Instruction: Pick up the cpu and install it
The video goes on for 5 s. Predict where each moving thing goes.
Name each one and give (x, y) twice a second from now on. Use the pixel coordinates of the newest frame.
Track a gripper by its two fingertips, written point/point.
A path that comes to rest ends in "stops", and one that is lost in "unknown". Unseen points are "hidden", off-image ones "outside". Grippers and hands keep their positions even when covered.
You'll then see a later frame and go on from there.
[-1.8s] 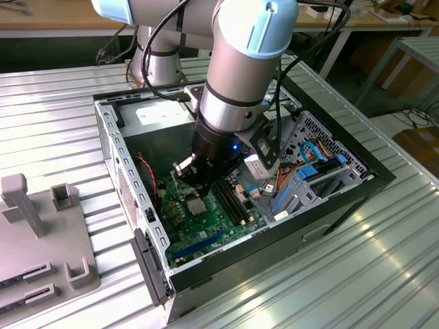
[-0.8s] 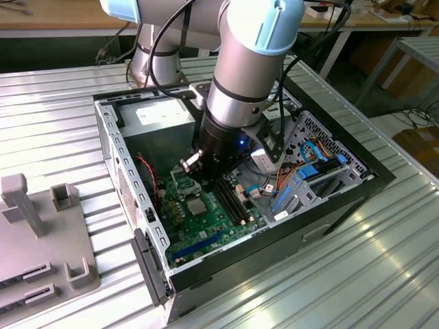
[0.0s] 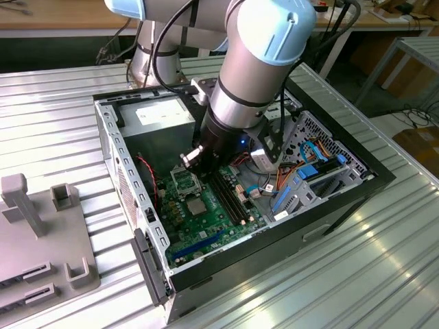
gripper: (204, 181)/(204, 181) (203, 180)/(203, 180) (203, 181)/(203, 181) (203, 182)/(202, 182) (202, 182)/(202, 183) (202, 183)/(202, 183) (203, 182)/(202, 182) (203, 177)/(203, 177) (203, 178)/(203, 178) (205, 177)/(205, 177) (206, 171)/(206, 171)

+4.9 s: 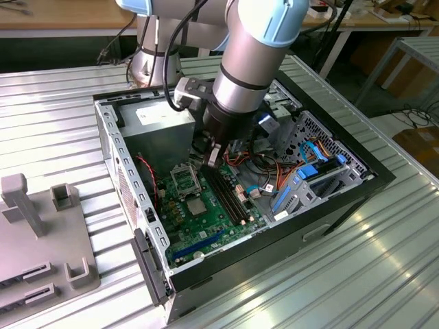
gripper: (206, 172)/(206, 172) (206, 167)/(206, 167) (206, 167)/(206, 167) (206, 167)/(206, 167) (206, 167)/(206, 167) (210, 165)/(210, 166) (211, 164)/(211, 165) (209, 163)/(209, 163) (207, 159)/(207, 160) stops

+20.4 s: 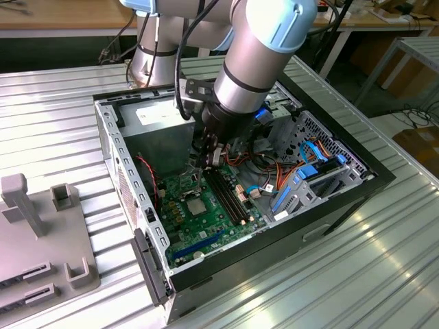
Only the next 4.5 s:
metal CPU socket retention frame: (190, 181) (190, 181) (190, 182) (190, 182) (190, 182) (190, 183) (191, 184) (191, 185) (194, 198) (195, 206)
gripper: (201, 166)/(201, 166) (202, 167)/(202, 167) (202, 168)/(202, 168) (203, 169)/(203, 169) (204, 170)/(204, 171) (204, 172)/(204, 172) (205, 173)/(205, 173) (206, 174)/(206, 174) stops

